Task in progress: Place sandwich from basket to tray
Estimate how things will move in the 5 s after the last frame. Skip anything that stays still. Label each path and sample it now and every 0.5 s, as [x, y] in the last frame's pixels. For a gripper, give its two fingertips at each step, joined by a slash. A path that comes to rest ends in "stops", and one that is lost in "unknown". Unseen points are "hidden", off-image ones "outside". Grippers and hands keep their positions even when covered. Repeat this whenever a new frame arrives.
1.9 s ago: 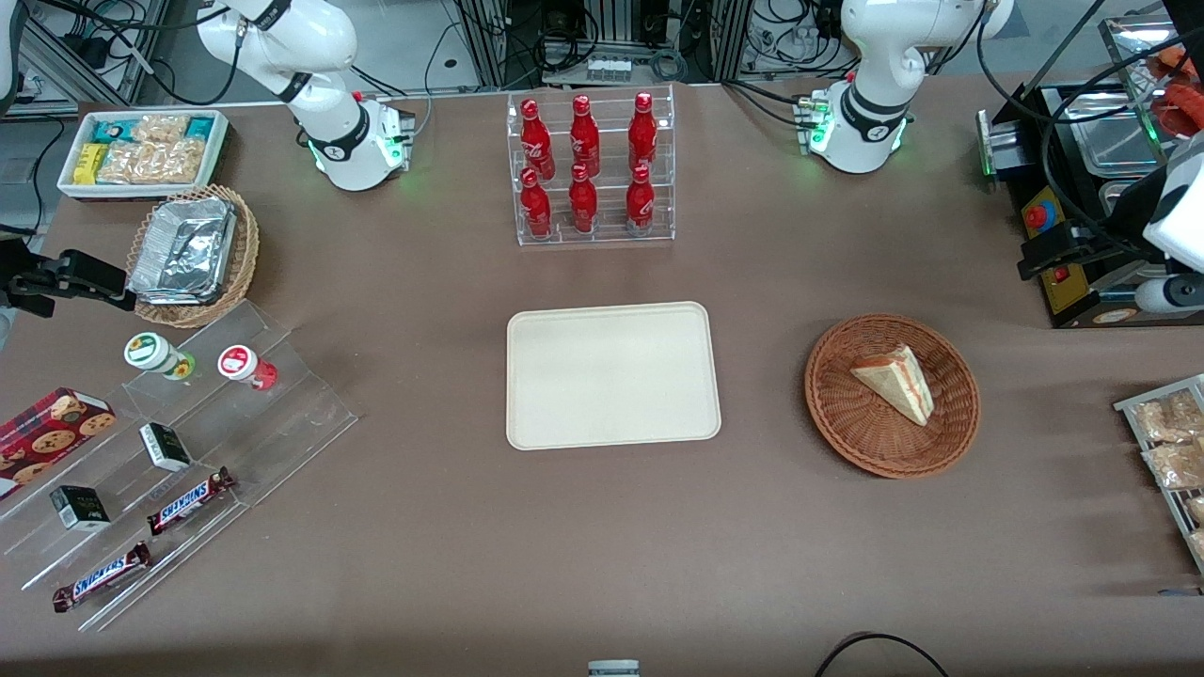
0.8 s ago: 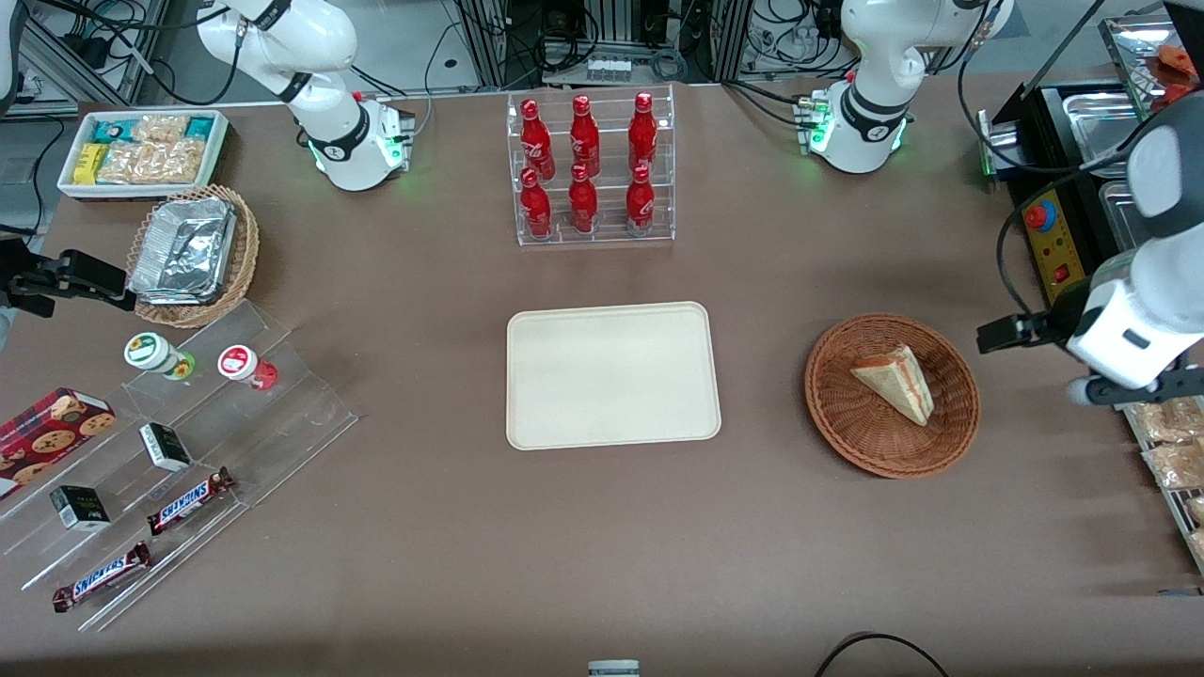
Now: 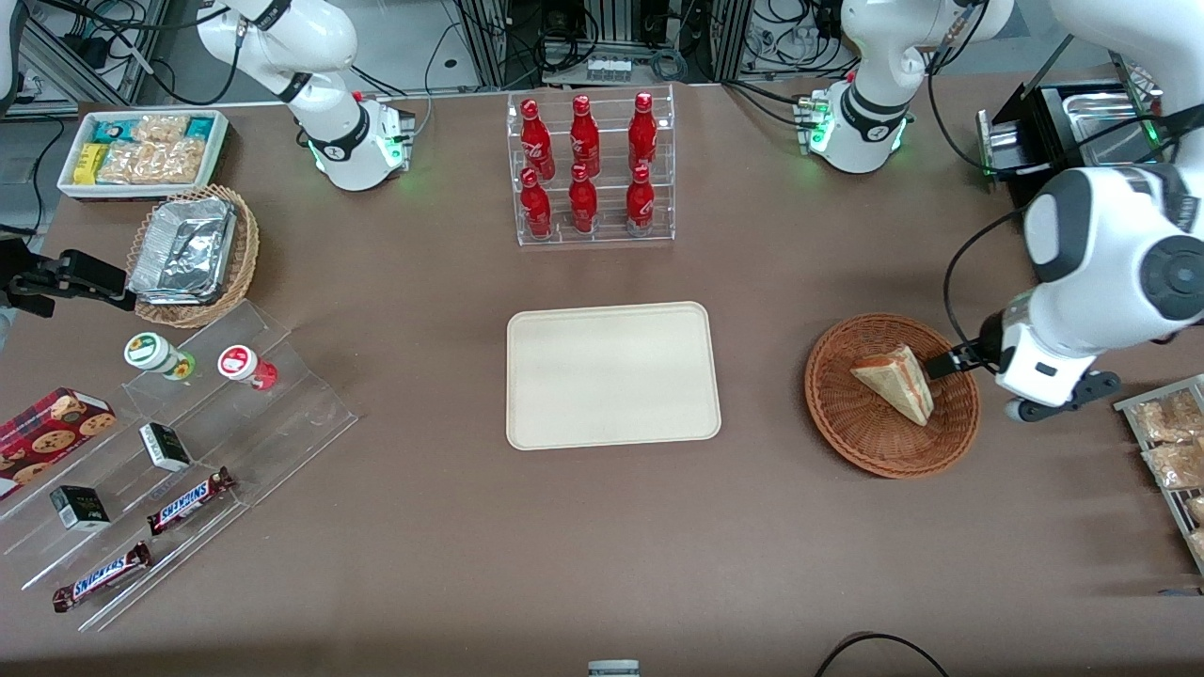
triangular sandwich: [896, 382] [896, 382] [896, 382] [896, 382] [896, 382] [897, 380] [880, 369] [818, 361] [714, 356] [664, 359] [636, 369]
gripper: [932, 370]/[987, 349] [907, 369]/[950, 338] [900, 370]/[938, 337] [892, 378]/[927, 344] [885, 387]/[917, 354] [889, 375]/[902, 360] [896, 352]/[904, 346] [816, 335]/[825, 332] [712, 325]/[721, 324] [662, 331]/[671, 330] [632, 345]/[640, 344]

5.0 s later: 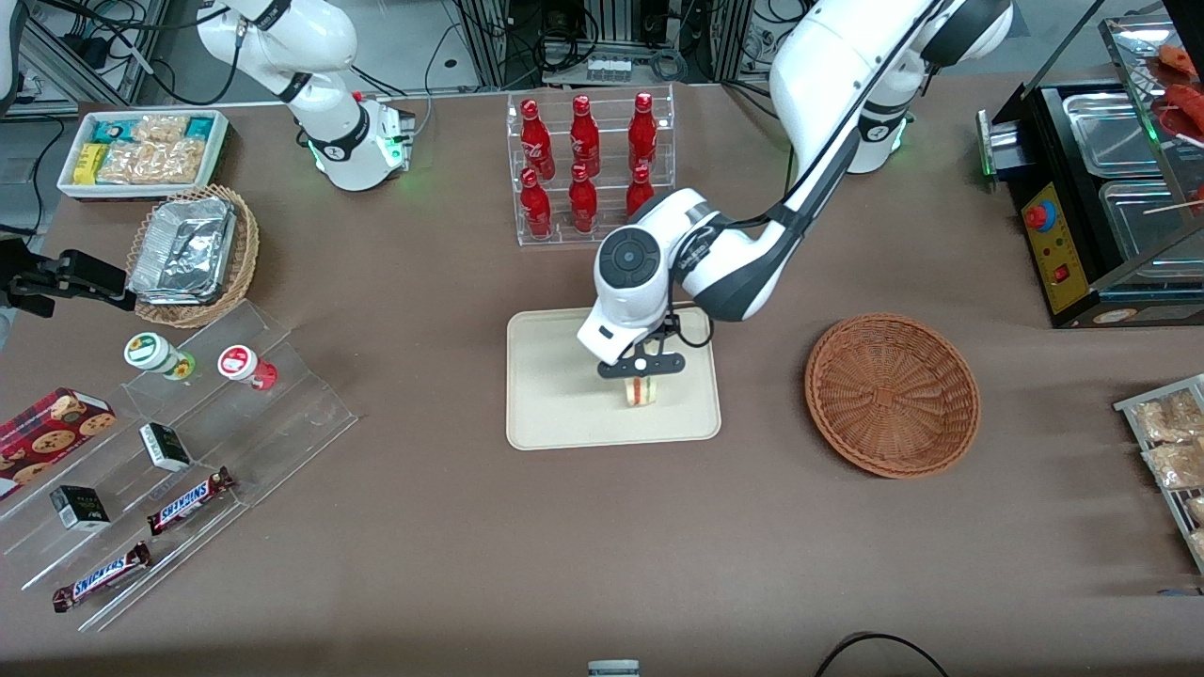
triangular sandwich: [638, 369] [619, 375] stops
gripper: [635, 344]/[643, 343] [615, 352]/[623, 351] [613, 361]/[621, 360] [615, 361]/[623, 361] [603, 360]/[632, 357] [586, 362]/[637, 357] [593, 348]/[649, 343] [670, 365]/[733, 360] [744, 356]/[810, 352] [809, 327]/[878, 326] [882, 269]/[955, 272]

